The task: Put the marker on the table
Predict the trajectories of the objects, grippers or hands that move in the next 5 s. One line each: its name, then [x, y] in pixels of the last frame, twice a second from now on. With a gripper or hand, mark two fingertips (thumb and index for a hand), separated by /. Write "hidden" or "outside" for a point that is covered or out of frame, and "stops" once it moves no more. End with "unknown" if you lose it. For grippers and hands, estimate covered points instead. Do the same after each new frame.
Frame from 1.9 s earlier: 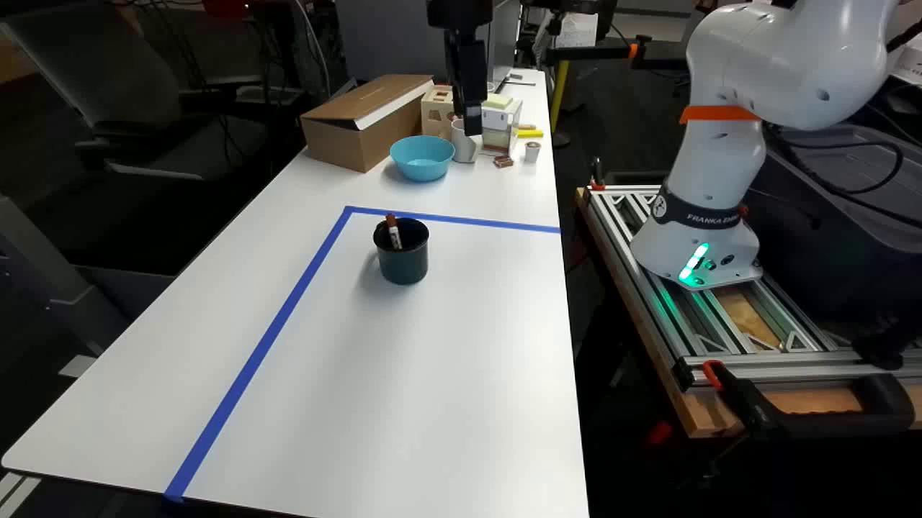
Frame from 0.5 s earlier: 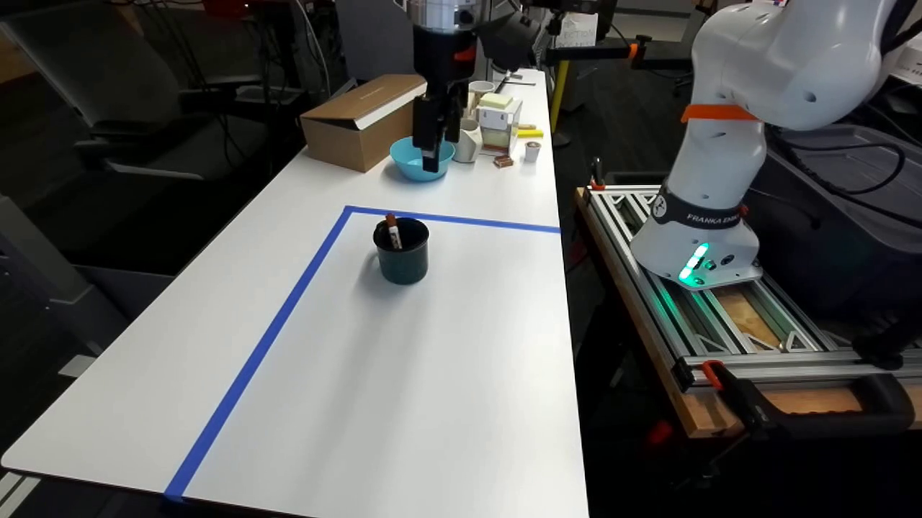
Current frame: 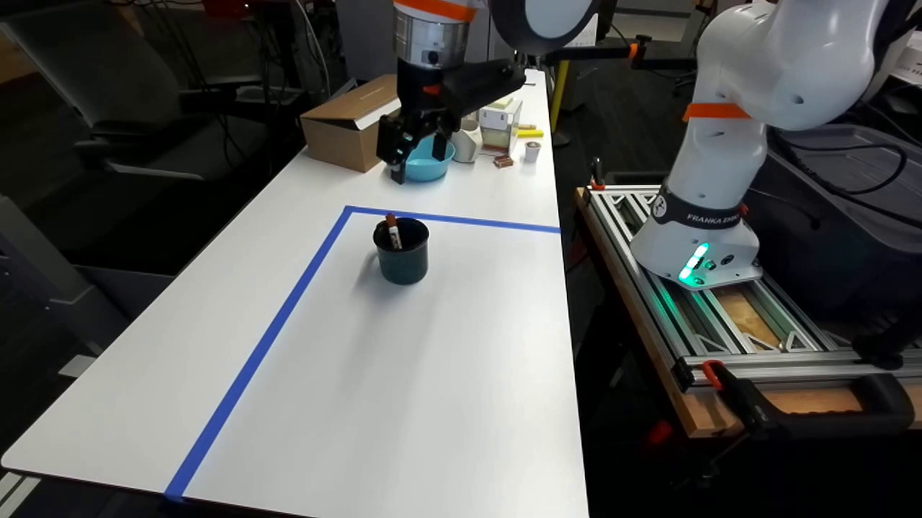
brown-capped marker: [396, 242] [396, 242] [396, 242] [396, 242] [396, 242] [396, 242] [397, 242] [396, 241] [392, 227] [385, 218] [375, 213]
gripper: [436, 158]/[399, 180] [419, 180]/[374, 194] [406, 184]/[360, 194] [412, 205]/[368, 214] [411, 215]/[369, 224] [401, 218]/[373, 224] [388, 220]/[378, 222] [387, 220]/[378, 222] [384, 200]/[374, 202] [376, 175]/[365, 176] [365, 168]/[354, 168]

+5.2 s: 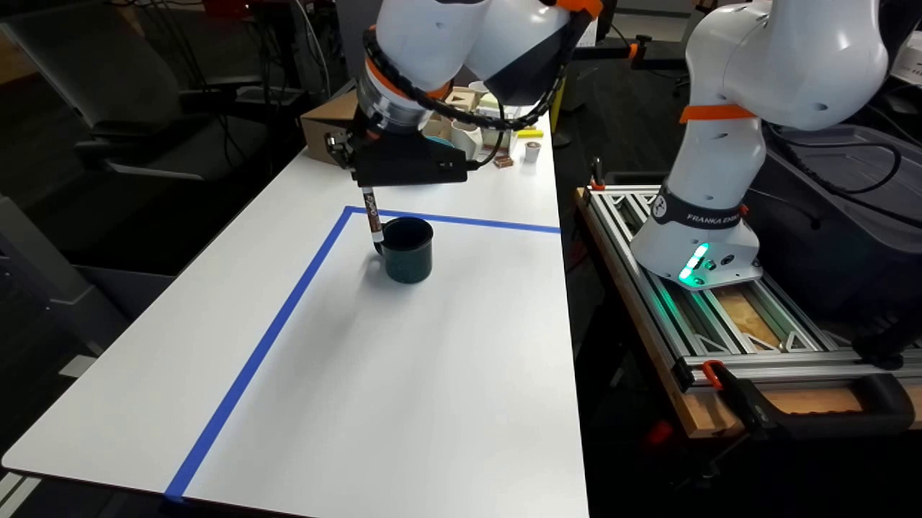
brown-capped marker: [372, 211] [385, 238] [390, 243] [398, 230] [402, 223] [421, 247] [417, 267] [407, 285] [398, 302] [401, 308] [386, 320]
human hand: outside outside [895, 14]/[887, 29] outside outside outside outside outside [887, 72]/[893, 81] [884, 74]/[890, 83] [880, 80]/[884, 88]
gripper: [365, 174]/[353, 175] [378, 205]/[367, 207] [379, 205]/[369, 209] [387, 191]/[379, 195] [390, 184]/[382, 188] [411, 213]/[403, 217] [405, 244]/[396, 248] [390, 264]/[381, 268] [378, 273]/[370, 278] [379, 281]/[370, 287] [377, 280]/[360, 292]

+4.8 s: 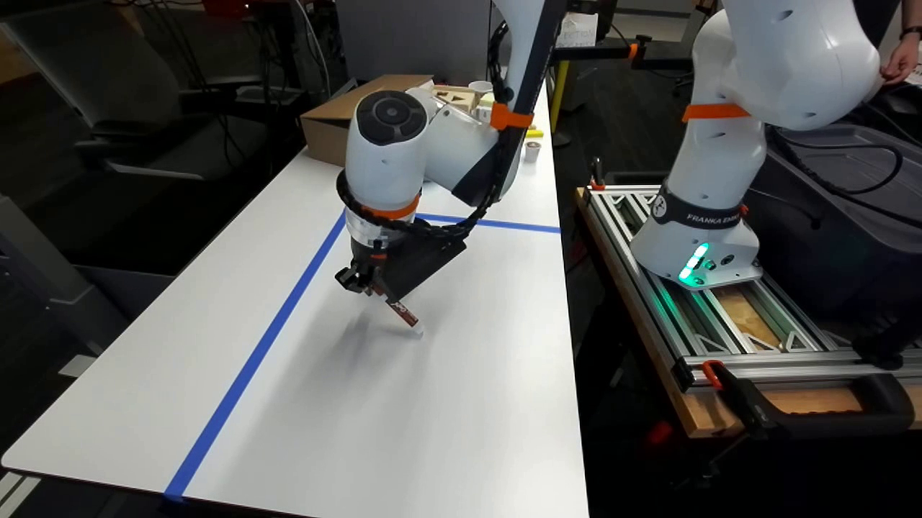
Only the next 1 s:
brown-capped marker: [401, 309] [364, 336] [322, 364]
human hand: [882, 75]/[886, 83] [878, 87]/[882, 94] [891, 91]/[895, 101]
gripper: [375, 284]/[367, 290] [378, 255]/[347, 277] [374, 210]/[339, 243]

